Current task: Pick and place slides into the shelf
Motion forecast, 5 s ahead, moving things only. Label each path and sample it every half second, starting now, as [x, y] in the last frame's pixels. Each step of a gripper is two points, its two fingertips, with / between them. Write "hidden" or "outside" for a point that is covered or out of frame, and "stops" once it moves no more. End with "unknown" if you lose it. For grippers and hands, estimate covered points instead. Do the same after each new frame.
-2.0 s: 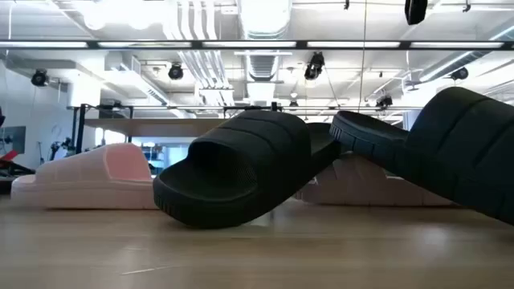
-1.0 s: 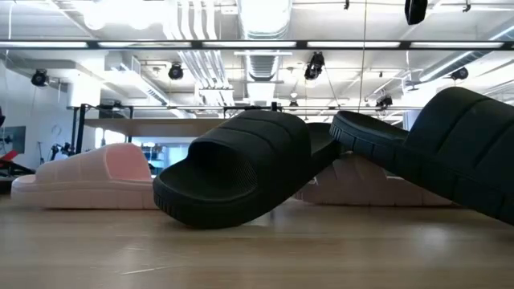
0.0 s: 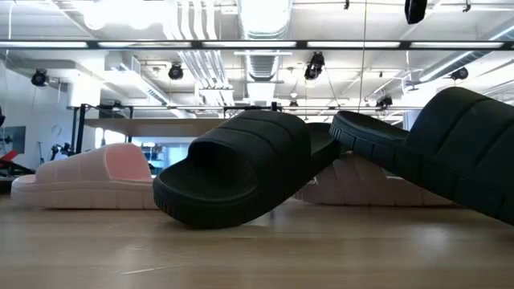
robot's left gripper: outside outside outside [147, 27]/[147, 27] [149, 28]/[149, 28] [149, 28]/[149, 28] [149, 28]/[149, 28] [149, 29]/[149, 29] [149, 29]/[149, 29] [149, 29]/[149, 29] [151, 33]/[151, 33]
robot's right gripper: outside [332, 0]/[332, 1] [325, 53]/[336, 63] [402, 87]/[426, 93] [405, 135]/[431, 147] [397, 159]/[419, 174] [386, 159]/[405, 175] [382, 161]/[400, 177] [368, 165]/[383, 180] [357, 122]/[359, 124] [355, 52]/[358, 52]

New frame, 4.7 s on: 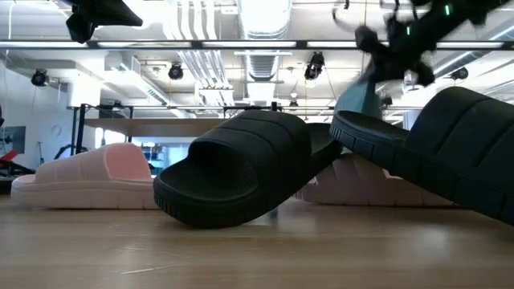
green slide sandal: [358, 112] [371, 121] [381, 128] hidden hidden hidden hidden [379, 122] [333, 79] [272, 78] [214, 90]
robot's left gripper: [149, 29]/[149, 29] [154, 37]/[154, 37] [159, 26]/[159, 26] [159, 29]/[159, 29] [163, 32]/[163, 32] [162, 31]/[162, 31] [162, 31]/[162, 31] [161, 30]/[161, 30] [143, 36]/[143, 36] [138, 38]/[138, 38] [130, 41]/[130, 41]
robot's right gripper: [359, 81]/[362, 82] [363, 84]/[365, 83] [366, 140]/[368, 136] [351, 136]/[360, 132] [402, 147]/[416, 148] [407, 147]/[427, 154] [386, 158]/[397, 164] [361, 125]/[361, 125] [321, 51]/[321, 51] [243, 55]/[243, 55] [204, 71]/[204, 72]

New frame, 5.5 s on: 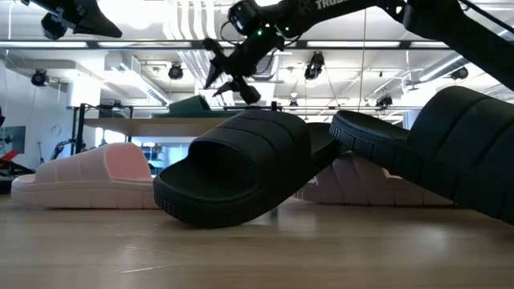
green slide sandal: [196, 109] [196, 109] [197, 109] [201, 109] [205, 108] stops
robot's left gripper: [126, 38]/[126, 38] [147, 62]/[147, 62] [162, 100]/[162, 100] [168, 120]/[168, 120] [170, 120]/[170, 120] [186, 121]/[186, 121] [171, 120]/[171, 120] [116, 81]/[116, 81] [123, 27]/[123, 27] [103, 24]/[103, 24] outside
robot's right gripper: [204, 87]/[210, 94] [241, 90]/[245, 92] [256, 105]/[256, 105] [254, 120]/[254, 120] [236, 120]/[236, 120] [230, 118]/[230, 118] [241, 108]/[241, 108] [240, 79]/[240, 79] [231, 57]/[231, 57] [291, 26]/[291, 26] outside

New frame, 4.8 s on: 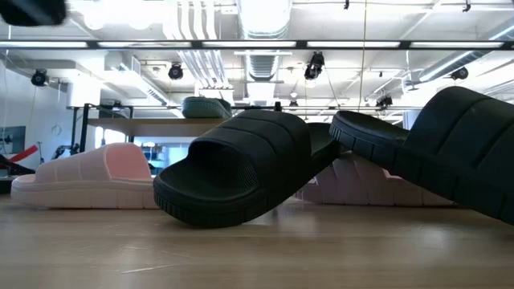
green slide sandal: hidden hidden hidden hidden hidden [148, 39] [143, 39] [155, 79] [157, 100] [163, 86] [177, 75]
robot's left gripper: [52, 27]/[52, 27] outside outside outside outside [147, 46]/[147, 46] [152, 34]/[152, 34] [163, 69]/[163, 69] [170, 95]/[170, 95] [173, 69]/[173, 69] [184, 63]/[184, 63]
robot's right gripper: outside [312, 9]/[312, 9] [325, 37]/[325, 37] [326, 37]/[326, 37] [323, 42]/[323, 42] [341, 8]/[341, 8] [354, 11]/[354, 11] [352, 33]/[352, 33] stops

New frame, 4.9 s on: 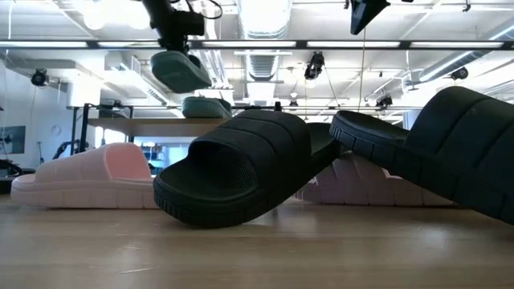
green slide sandal: [180, 71] [167, 88] [165, 102] [159, 101] [158, 103] [150, 106] [150, 106] [152, 106] [161, 105] stops
robot's left gripper: [186, 62]/[186, 62] [177, 84]/[177, 84] [166, 97]/[166, 97] [166, 101]/[166, 101] [157, 94]/[155, 100] [162, 59]/[167, 61] [147, 81]/[153, 83] [147, 104]/[152, 106] [153, 95]/[159, 94] [143, 49]/[150, 45] [173, 42]/[175, 33]
robot's right gripper: [353, 35]/[353, 35] [354, 36]/[354, 36] [357, 38]/[357, 38] [358, 37]/[358, 37] [358, 37]/[358, 37] [358, 37]/[358, 37] [358, 39]/[358, 39] [357, 40]/[357, 40] [357, 40]/[357, 40] [358, 40]/[358, 40] [358, 45]/[358, 45]

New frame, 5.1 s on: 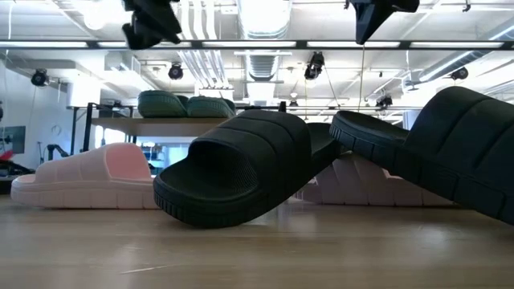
pink slide sandal: [104, 181] [104, 181] [104, 181] [104, 181] [104, 181] [104, 181] [100, 181] [80, 180] [58, 179] stops
black slide sandal: [246, 169] [246, 169] [246, 169] [246, 169] [246, 169] [246, 169] [240, 170] [231, 172] [228, 172] stops
robot's left gripper: [178, 39]/[179, 32] [133, 67]/[136, 65] [33, 30]/[39, 25] outside [28, 104]/[34, 102] [93, 117]/[117, 113] [84, 139]/[103, 151] [58, 138]/[65, 149] [59, 149]/[58, 149] [65, 146]/[65, 146] [89, 149]/[89, 149]
robot's right gripper: [359, 45]/[359, 45] [381, 43]/[381, 43] [305, 19]/[305, 19] [258, 69]/[258, 69] [256, 34]/[256, 34] [293, 11]/[293, 11] outside outside outside [328, 5]/[328, 5] [320, 25]/[320, 25]

